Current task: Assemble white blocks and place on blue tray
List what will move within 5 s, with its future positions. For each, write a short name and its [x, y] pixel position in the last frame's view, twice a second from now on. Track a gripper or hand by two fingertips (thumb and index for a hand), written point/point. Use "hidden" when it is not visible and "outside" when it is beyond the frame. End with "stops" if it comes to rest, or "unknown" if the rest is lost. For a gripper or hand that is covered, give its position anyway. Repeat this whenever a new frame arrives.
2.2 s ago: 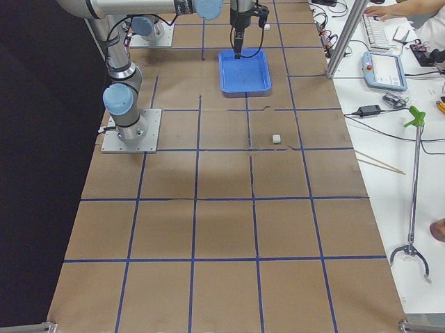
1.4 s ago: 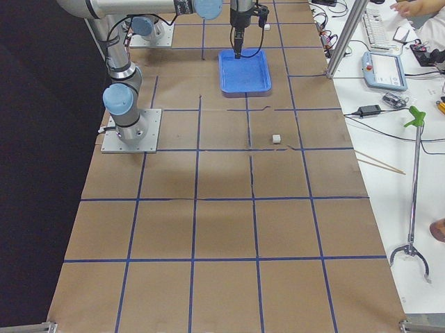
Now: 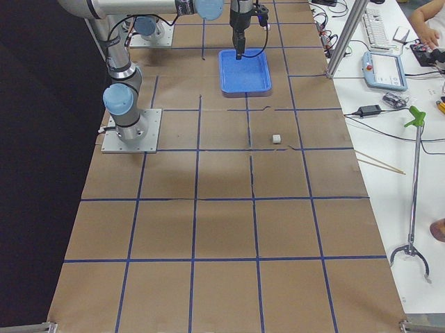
white block: [267, 27] hidden hidden hidden [267, 27] [267, 27] [265, 28] [262, 29] [260, 34] [255, 45] [247, 58]
robot's left gripper: outside [259, 2]/[260, 10] [266, 14]/[267, 22] [266, 20]/[267, 28] [268, 24]/[269, 32] [268, 27]/[268, 31] [267, 27]/[267, 30] [262, 29]/[260, 32] [262, 35]/[257, 36] [259, 49]/[253, 49] [249, 64]/[243, 63]
robot's right gripper: [236, 45]/[239, 59] [233, 47]/[245, 59] [241, 63]/[260, 70] [257, 85]/[279, 88] [276, 105]/[298, 105] [278, 122]/[298, 119] [274, 130]/[293, 128] [272, 134]/[291, 133] [268, 137]/[286, 137] [266, 138]/[284, 138] [268, 138]/[282, 138]

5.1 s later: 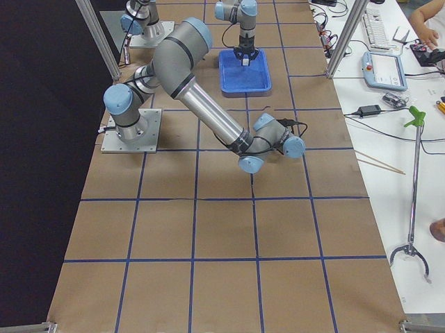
white block: [245, 62] [242, 66] [240, 69] [240, 69] [240, 69] [240, 69] [240, 69] hidden hidden hidden hidden
robot's left gripper: [247, 66]/[241, 66] [244, 71]/[238, 70] [243, 72]/[236, 72] [246, 70]/[234, 71] [251, 60]/[238, 61] [256, 39]/[242, 42] [256, 17]/[244, 23] outside/[243, 3] outside outside outside
robot's right gripper: [268, 138]/[281, 138] [272, 137]/[280, 137] [275, 136]/[282, 136] [276, 128]/[283, 128] [270, 113]/[277, 113] [260, 99]/[267, 99] [256, 87]/[263, 86] [251, 78]/[258, 77] [246, 70]/[253, 70] [244, 71]/[250, 72] [242, 72]/[248, 72]

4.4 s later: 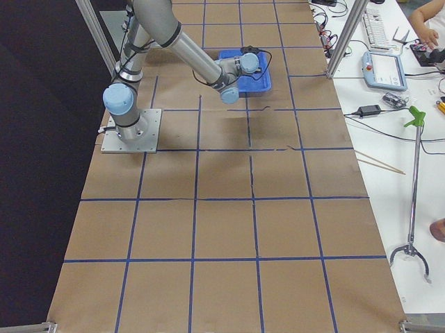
human hand: [439, 37]/[437, 46] [439, 37]/[437, 46] [438, 37]/[436, 46] [436, 37]/[434, 46] [436, 39]/[438, 44] [435, 40]/[442, 43] outside outside outside [439, 26]/[444, 32] [439, 26]/[444, 32]
robot's right gripper: [244, 71]/[250, 72] [242, 72]/[248, 72] [240, 72]/[246, 73] [239, 72]/[245, 73] [238, 72]/[244, 73] [238, 72]/[244, 72] [237, 72]/[243, 72] stops

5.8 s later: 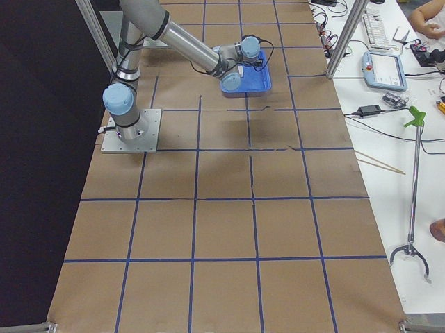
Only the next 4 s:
robot's right gripper: [239, 63]/[255, 66] [240, 61]/[256, 68] [239, 60]/[252, 71] [241, 50]/[248, 65] [244, 47]/[247, 61] [244, 47]/[243, 60] [242, 39]/[240, 52] [240, 41]/[238, 54] [240, 42]/[238, 55]

